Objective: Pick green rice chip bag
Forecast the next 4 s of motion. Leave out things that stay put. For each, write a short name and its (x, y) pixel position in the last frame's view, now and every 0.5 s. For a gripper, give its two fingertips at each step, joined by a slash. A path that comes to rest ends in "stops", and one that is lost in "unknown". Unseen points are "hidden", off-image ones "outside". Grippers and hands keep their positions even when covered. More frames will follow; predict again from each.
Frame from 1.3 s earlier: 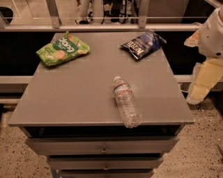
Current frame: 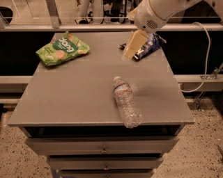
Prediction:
green rice chip bag: (63, 50) (63, 50) (63, 50) (63, 50) (63, 50) (62, 50) (60, 48) (59, 47) (60, 45)
robot gripper: (125, 59)/(127, 16) (118, 59)/(121, 17) (101, 59)/(104, 18) (86, 59)/(90, 21) (71, 60)/(77, 24) (66, 62)/(73, 32) (62, 60)/(68, 38) (62, 57)/(68, 40) (64, 51)/(68, 42)

